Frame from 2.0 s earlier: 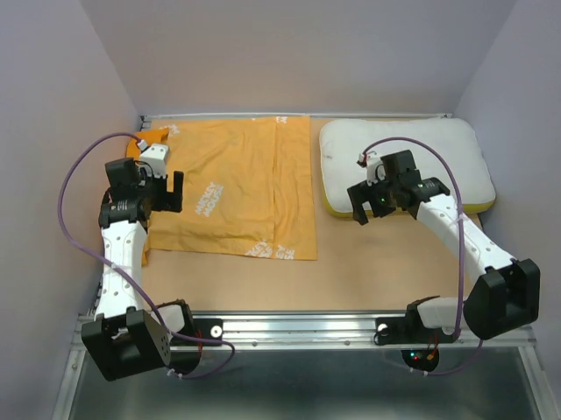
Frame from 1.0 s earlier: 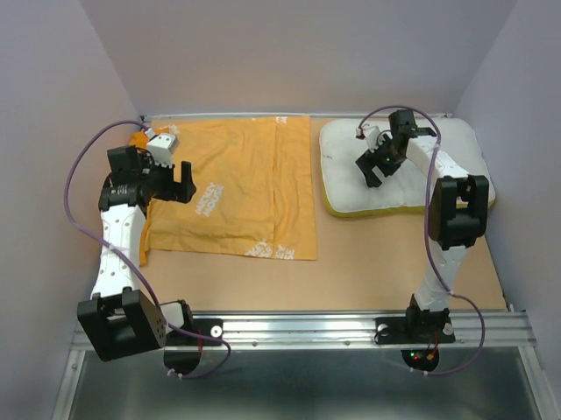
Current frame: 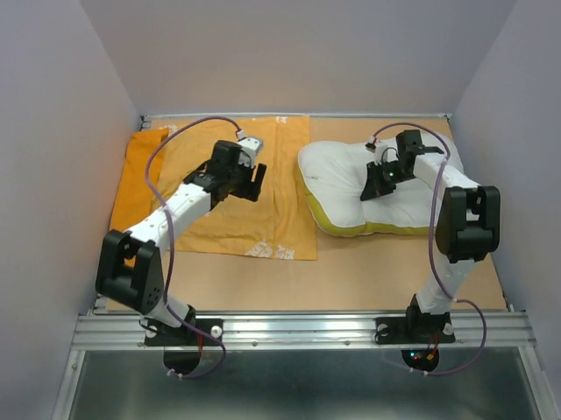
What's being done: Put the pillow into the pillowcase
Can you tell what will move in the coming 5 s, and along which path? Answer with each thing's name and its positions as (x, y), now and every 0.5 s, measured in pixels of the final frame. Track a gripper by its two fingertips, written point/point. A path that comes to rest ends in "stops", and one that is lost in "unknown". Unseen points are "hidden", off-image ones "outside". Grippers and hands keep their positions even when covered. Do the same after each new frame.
white pillow with yellow edge: (384, 186) (386, 189) (386, 189) (386, 189) (386, 189) (386, 189) (386, 189) (386, 189) (383, 186) (372, 184) (350, 204)
robot's left gripper: (239, 183)/(259, 191) (262, 164)/(276, 168) (266, 172)/(276, 176) (266, 168)/(272, 170) (267, 163)/(278, 167) (264, 168)/(272, 171) (266, 169)/(266, 169) (264, 164)/(266, 165) (266, 159)/(266, 159) (265, 150)/(265, 150) (261, 153)/(261, 153)
robot's right gripper: (362, 199)/(362, 199) (359, 204)/(360, 204) (358, 205)/(359, 205) (358, 205)/(358, 205) (358, 205)/(358, 205) (358, 206)/(358, 206) (357, 204)/(357, 204) (357, 203)/(357, 203) (356, 193)/(356, 193) (333, 173)/(333, 173) (322, 212)/(323, 211)

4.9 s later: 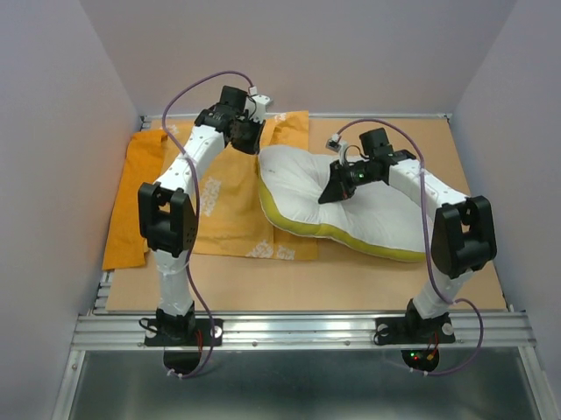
white pillow with yellow edge: (352, 204) (346, 204) (347, 204) (346, 204) (351, 200) (365, 195) (369, 194) (358, 191) (343, 196) (335, 168) (330, 157)
robot's left gripper: (260, 152)/(260, 152) (264, 156)/(264, 156) (250, 178)/(259, 182) (243, 174)/(258, 179) (235, 172)/(249, 175) (255, 170)/(268, 174) (258, 173)/(258, 173) (254, 156)/(254, 156) (259, 163)/(259, 163) (261, 169)/(261, 169) (265, 177)/(265, 177)
robot's right gripper: (319, 201)/(319, 201) (325, 216)/(325, 216) (328, 212)/(340, 192) (317, 221)/(327, 200) (324, 205)/(324, 205) (348, 190)/(348, 190) (347, 191)/(347, 191) (339, 184)/(339, 184) (315, 204)/(315, 204) (308, 163)/(308, 163) (300, 162)/(300, 162)

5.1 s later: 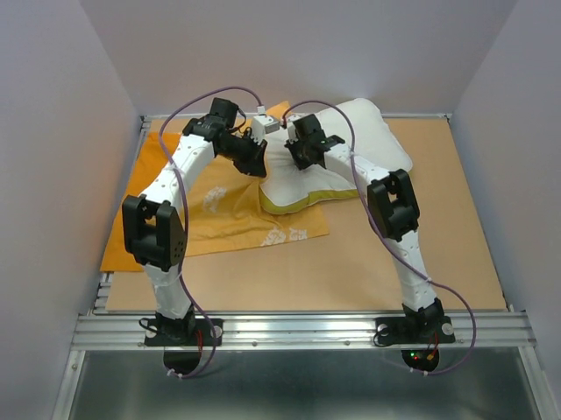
white pillow with yellow edge: (329, 156) (327, 155) (323, 159) (322, 160) (322, 160) (322, 162) (321, 164) (319, 170) (320, 185) (321, 190) (322, 189)
orange pillowcase: (214, 184) (213, 182) (211, 184) (210, 185) (210, 185) (210, 186) (212, 189) (215, 199) (212, 211) stops
robot's left gripper: (267, 176)/(267, 176) (265, 169)/(270, 173) (238, 165)/(244, 185) (257, 206)/(252, 215) (259, 214)/(250, 223) (256, 216)/(256, 216) (267, 213)/(267, 213) (299, 204)/(299, 204) (278, 173)/(284, 199) (249, 168)/(264, 179) (235, 132)/(253, 137)
robot's right gripper: (299, 162)/(299, 162) (292, 162)/(292, 162) (286, 167)/(286, 167) (287, 167)/(287, 167) (287, 167)/(288, 167) (287, 168)/(288, 168) (287, 168)/(287, 168) (283, 175)/(283, 175) (275, 193)/(288, 193) (303, 186)/(323, 180) (313, 170)/(337, 165)

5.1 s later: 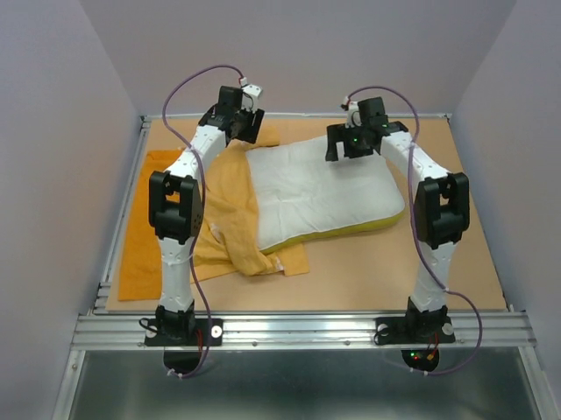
white pillow with yellow edge: (323, 189) (322, 188) (319, 186) (315, 184) (312, 197) (312, 203) (315, 201) (315, 200) (318, 195) (331, 175) (332, 175)
orange pillowcase: (210, 214) (210, 214) (210, 214) (211, 214) (205, 217) (203, 215) (206, 212) (209, 211) (217, 200) (238, 161) (238, 160)
robot's left gripper: (239, 130)/(256, 137) (253, 131)/(269, 139) (251, 131)/(267, 138) (249, 141)/(263, 145) (268, 143)/(268, 143) (311, 140)/(311, 140) (252, 115)/(271, 116) (174, 155)/(200, 156) (201, 201)/(212, 200) (210, 153)/(226, 154) (243, 174)/(259, 180)
robot's right gripper: (326, 160)/(350, 155) (355, 154)/(378, 153) (312, 146)/(328, 131) (295, 159)/(297, 157) (290, 166)/(290, 166) (291, 167)/(291, 167) (298, 166)/(315, 153) (263, 223)/(273, 197) (255, 233)/(265, 214) (272, 182)/(272, 182) (268, 181)/(268, 181)

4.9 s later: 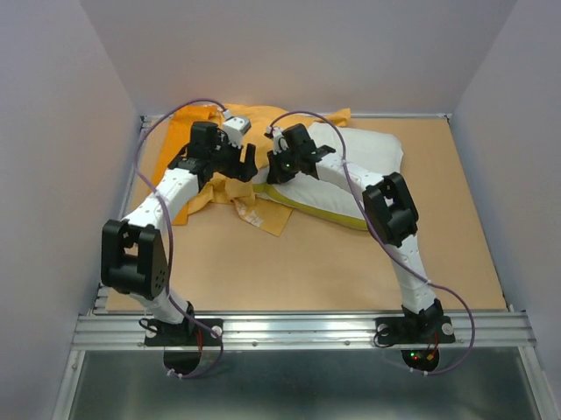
white pillow with yellow edge: (331, 175) (332, 174) (334, 174) (335, 173) (335, 173) (334, 178) (336, 188) (338, 199) stops
orange pillowcase: (238, 160) (236, 160) (236, 162) (236, 162) (236, 162) (236, 164) (241, 172) (248, 182) stops
robot's left gripper: (237, 163)/(256, 171) (270, 190)/(270, 190) (263, 193)/(271, 208) (269, 219)/(263, 245) (278, 208)/(272, 226) (283, 218)/(283, 218) (335, 248)/(335, 248) (327, 206)/(326, 230) (268, 145)/(282, 157) (299, 169)/(311, 185) (297, 175)/(297, 175)
robot's right gripper: (268, 181)/(268, 181) (267, 178)/(268, 177) (268, 172)/(268, 172) (266, 171)/(267, 171) (266, 172)/(267, 172) (265, 173)/(265, 173) (259, 174)/(260, 174) (265, 188)/(279, 192) (297, 204)/(316, 201) (378, 196)/(404, 199) (377, 206)/(390, 208)

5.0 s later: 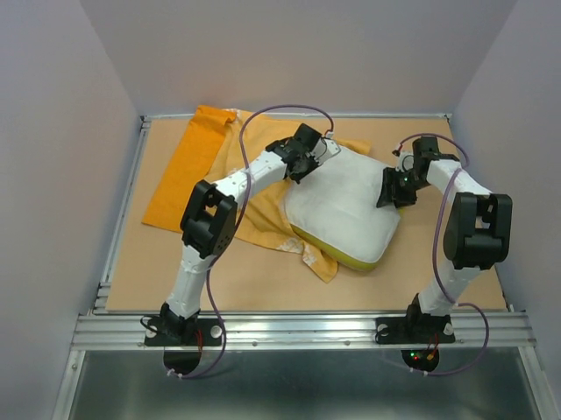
white pillow with yellow edge: (338, 203) (326, 201) (310, 210) (312, 212) (327, 208) (336, 204) stops
orange pillowcase: (248, 186) (271, 191) (263, 203) (266, 206) (283, 205) (293, 205) (293, 205) (294, 204) (292, 203) (280, 203) (272, 206)
robot's left gripper: (298, 174)/(298, 174) (371, 198)/(371, 198) (327, 188)/(328, 190) (317, 135)/(328, 148) (202, 133)/(220, 139) (219, 168)/(233, 169) (212, 198)/(227, 206) (228, 247)/(235, 267) (225, 243)/(225, 243) (161, 199)/(167, 202) (162, 162)/(183, 172)
robot's right gripper: (377, 206)/(389, 207) (370, 209)/(373, 210) (361, 222)/(363, 223) (362, 224)/(364, 225) (400, 210)/(402, 210) (405, 207)/(407, 207) stops

